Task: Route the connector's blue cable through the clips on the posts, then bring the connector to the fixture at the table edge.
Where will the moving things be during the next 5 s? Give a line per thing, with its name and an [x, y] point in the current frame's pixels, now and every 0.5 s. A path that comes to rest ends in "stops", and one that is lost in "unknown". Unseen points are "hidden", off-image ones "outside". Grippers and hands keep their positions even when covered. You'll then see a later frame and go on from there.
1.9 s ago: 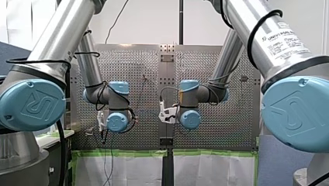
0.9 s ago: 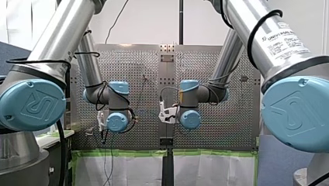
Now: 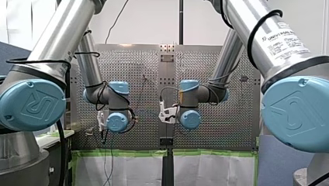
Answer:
blue cable with connector: [123, 131] [123, 131] [123, 133] [123, 135] [122, 138] [123, 138] [124, 135] [125, 130] [125, 124] [124, 119] [125, 117]
robot's left gripper: [129, 113] [129, 113] [129, 113] [128, 116] [128, 120] [130, 119] [130, 119] [131, 106] [128, 97] [127, 86] [130, 75]
robot's right gripper: [176, 110] [176, 110] [176, 110] [178, 115] [179, 126] [179, 126] [179, 122] [179, 111] [180, 95] [182, 77] [184, 80]

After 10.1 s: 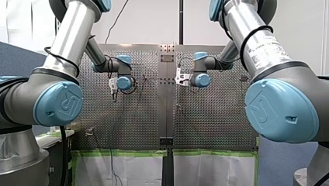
robot's left gripper: [132, 82] [132, 82] [132, 82] [130, 84] [130, 81] [135, 84] [136, 83] [137, 78] [140, 78] stops

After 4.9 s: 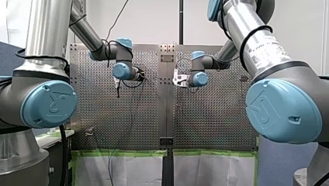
robot's left gripper: [142, 76] [140, 76] [141, 76] [145, 74] [153, 74] [155, 78] [152, 79] stops
robot's right gripper: [182, 83] [183, 86] [185, 90] [187, 85] stops

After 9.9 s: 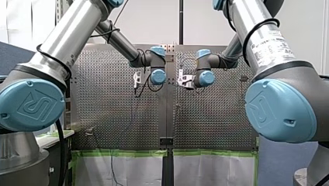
robot's left gripper: [154, 80] [153, 80] [152, 80] [153, 80] [154, 81] [156, 84] [156, 90] [158, 93] [160, 102] [160, 106] [161, 111]
robot's right gripper: [187, 85] [187, 85] [187, 85] [187, 85] [187, 87] [189, 92] [190, 93] [191, 91] [196, 97] [201, 108] [205, 108]

